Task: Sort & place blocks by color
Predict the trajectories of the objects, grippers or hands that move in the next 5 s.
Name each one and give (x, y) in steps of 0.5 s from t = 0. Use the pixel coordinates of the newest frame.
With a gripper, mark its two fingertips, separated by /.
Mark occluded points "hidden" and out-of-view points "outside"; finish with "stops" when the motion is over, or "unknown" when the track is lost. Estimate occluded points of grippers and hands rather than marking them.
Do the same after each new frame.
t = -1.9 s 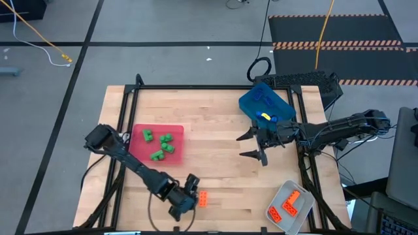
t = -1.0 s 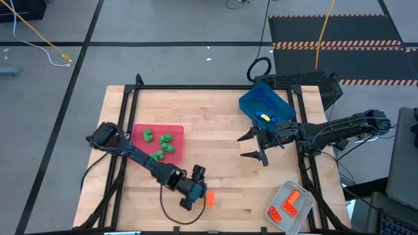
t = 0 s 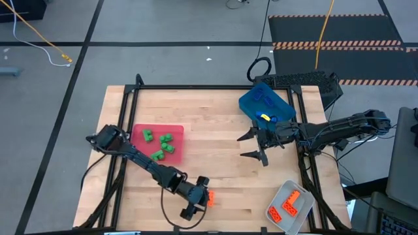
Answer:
orange block: (210, 198) (215, 191) (222, 168) (222, 164) (222, 163) (223, 162) (226, 163) (233, 167) (236, 169) (237, 170) (241, 171)
robot's left gripper: (209, 201)/(204, 211) (214, 195)/(209, 205) (223, 166)/(221, 176) (216, 160)/(214, 171) (212, 160)/(211, 170) (221, 156)/(220, 166) (220, 154)/(219, 164) (228, 157)/(227, 167) (227, 142)/(227, 153) (226, 133)/(227, 146) (226, 136)/(226, 149)
robot's right gripper: (240, 154)/(237, 141) (240, 154)/(237, 141) (240, 154)/(237, 141) (239, 151)/(239, 138) (238, 155)/(237, 141) (236, 156)/(235, 142) (236, 157)/(235, 144) (238, 159)/(237, 145) (241, 169)/(238, 156) (237, 177)/(234, 164) (236, 172)/(234, 164)

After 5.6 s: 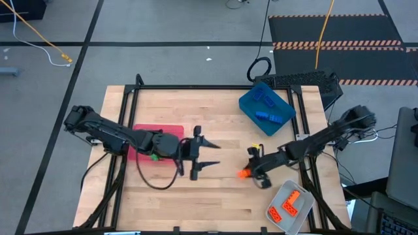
orange block: (245, 173) (262, 186) (275, 192) (282, 193) (278, 191) (277, 191) (275, 191) (280, 196) (289, 204) stops
gray bin: (290, 208) (289, 206) (288, 203) (287, 202) (285, 204) (285, 203) (284, 203) (288, 208) (291, 215) stops
robot's left gripper: (222, 148)/(221, 162) (219, 150)/(219, 164) (219, 150)/(219, 164) (219, 150)/(218, 164) (219, 150)/(218, 164) (219, 150)/(218, 164) (219, 150)/(218, 164) (219, 150)/(218, 164) (219, 150)/(218, 163) (219, 149)/(218, 162) (220, 135)/(221, 148)
robot's right gripper: (244, 176)/(242, 170) (275, 193)/(271, 188) (288, 199)/(285, 194) (288, 200)/(282, 187) (298, 209)/(292, 198) (285, 203)/(276, 193) (263, 189)/(257, 178) (267, 194)/(260, 186) (280, 197)/(275, 191) (269, 187)/(267, 180) (277, 184)/(275, 177)

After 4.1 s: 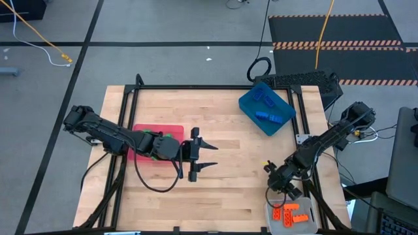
gray bin: (291, 217) (291, 217) (291, 217) (291, 217) (290, 213) (289, 207) (288, 206) (288, 211) (290, 213) (290, 212) (289, 205)
robot's left gripper: (219, 149)/(218, 163) (219, 148)/(218, 162) (219, 133)/(220, 146) (217, 137)/(218, 150) stops
robot's right gripper: (278, 194)/(272, 189) (268, 183)/(266, 176) (280, 188)/(277, 181) (291, 198)/(290, 191) (291, 199)/(291, 192) (285, 189)/(284, 187) (277, 185)/(277, 185) (275, 194)/(275, 194) (280, 197)/(280, 197) (285, 196)/(282, 193) (282, 185)/(280, 184)

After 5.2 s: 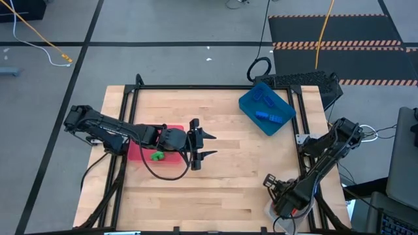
robot's left gripper: (217, 138)/(217, 151) (217, 139)/(217, 151) (217, 139)/(217, 152) (217, 139)/(217, 152) (217, 139)/(217, 152) (216, 137)/(217, 149) (215, 129)/(217, 141) (215, 127)/(216, 138) (204, 125)/(205, 131) (183, 129)/(183, 129) (174, 132)/(174, 132)
robot's right gripper: (279, 187)/(278, 187) (279, 193)/(278, 192) (281, 196)/(276, 192) (278, 190)/(272, 185) (259, 174)/(256, 167) (240, 148)/(240, 140) (248, 137)/(249, 130) (249, 138)/(250, 131) (255, 130)/(256, 126) (261, 130)/(261, 130) (258, 136)/(258, 136)

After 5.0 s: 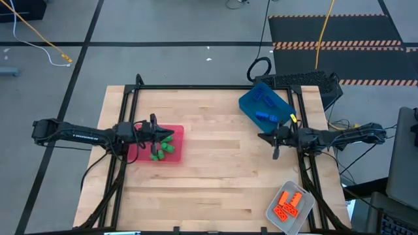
robot's left gripper: (174, 132)/(174, 132) (175, 133)/(175, 133) (170, 133)/(170, 133) (166, 133)/(166, 133) (166, 139)/(166, 139) stops
robot's right gripper: (258, 136)/(258, 136) (259, 136)/(259, 136) (260, 137)/(260, 137) (260, 137)/(260, 137) (259, 138)/(259, 138) (259, 141)/(259, 141) stops

